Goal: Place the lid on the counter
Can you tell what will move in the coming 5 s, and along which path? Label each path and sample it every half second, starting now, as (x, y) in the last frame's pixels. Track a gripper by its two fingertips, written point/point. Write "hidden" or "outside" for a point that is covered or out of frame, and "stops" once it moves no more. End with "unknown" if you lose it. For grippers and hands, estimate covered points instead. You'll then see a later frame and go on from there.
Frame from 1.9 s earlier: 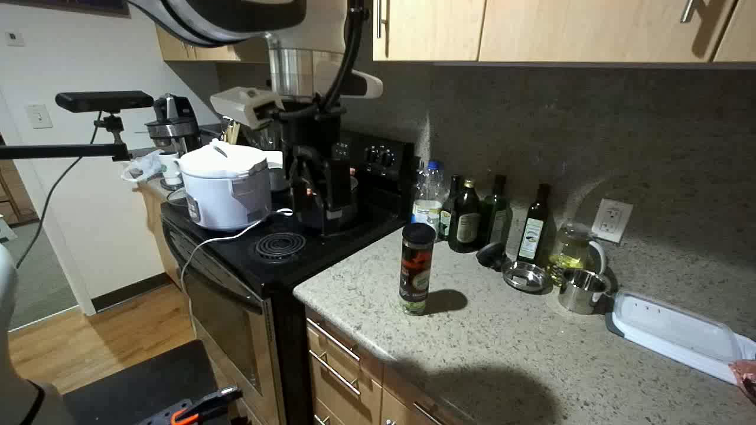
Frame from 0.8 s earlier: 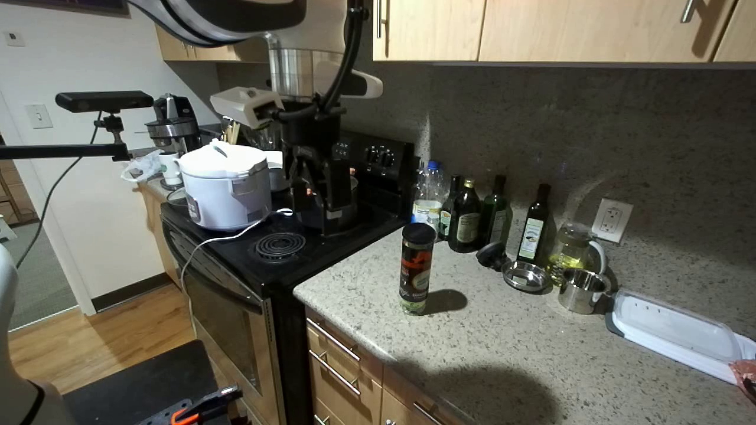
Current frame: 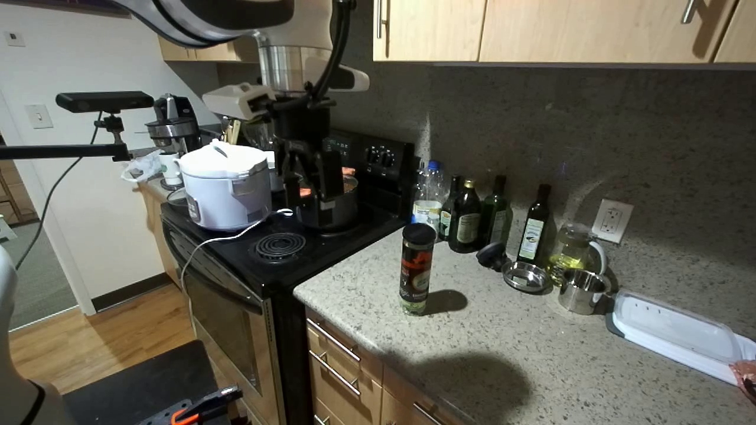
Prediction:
gripper: (327, 222)/(297, 206) (327, 223)/(295, 209) (356, 233)/(322, 222) (387, 222)/(350, 218) (403, 214)/(366, 213) (407, 216)/(370, 216) (410, 220)/(378, 224) (413, 223)/(392, 227) (407, 226)/(406, 226) (401, 206)/(401, 207) (406, 205)/(402, 207)

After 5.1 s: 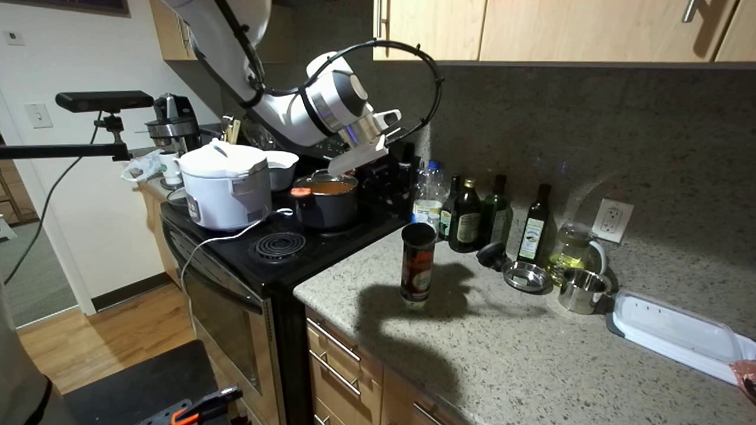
black round lid: (419, 234) (419, 234) (419, 234) (419, 234) (420, 234) (421, 235) (422, 234) (427, 231) (434, 228) (455, 229) (464, 241)
gripper: (408, 206)/(401, 208) (415, 214)/(391, 222) (412, 220)/(392, 226) (411, 225)/(392, 230) (412, 228)/(395, 233) (408, 234)/(398, 237) (406, 232)/(405, 232) (407, 228)/(406, 229) (421, 219)/(420, 220) (443, 213)/(442, 214) (459, 230)/(458, 230)

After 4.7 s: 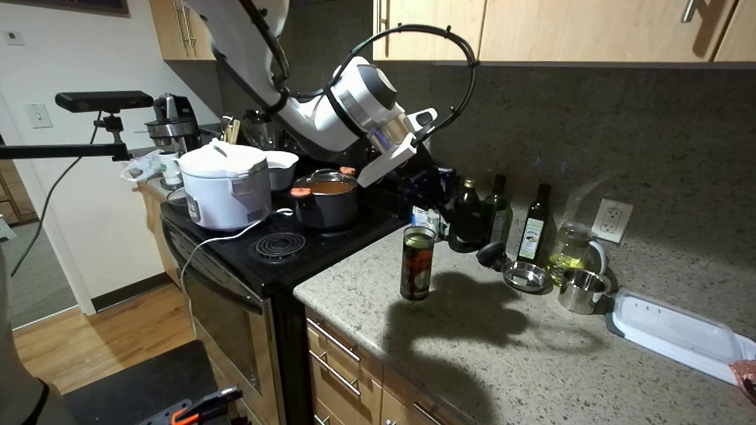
black round lid: (464, 229) (464, 251) (463, 272) (462, 289) (458, 295) (450, 302) (453, 311) (455, 318) (458, 322) (462, 327) (465, 331)
gripper: (452, 219)/(451, 219) (458, 242)/(457, 242) (454, 265)/(453, 264) (456, 279)/(455, 278) (452, 285)/(451, 284) (444, 296)/(444, 295) (449, 307)/(448, 306) (452, 308)/(451, 307) (455, 314)/(454, 313) (460, 318)/(459, 317) (463, 327)/(457, 319)

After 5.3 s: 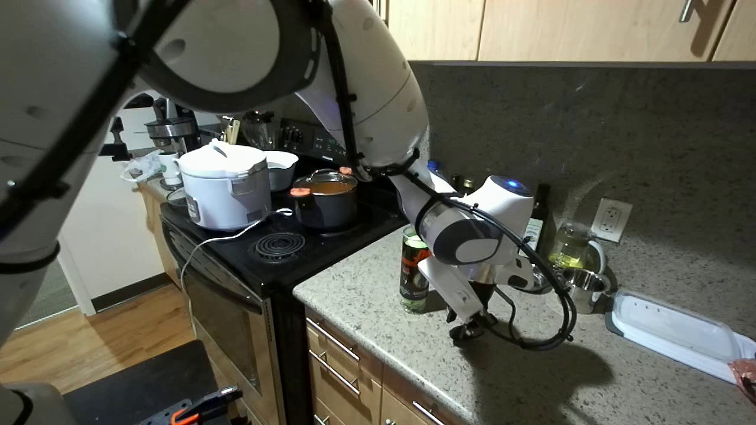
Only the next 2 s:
gripper: (464, 336)/(452, 321) (472, 336)/(457, 319) (473, 334)/(457, 318) (474, 294)/(451, 279) (489, 256)/(453, 244)

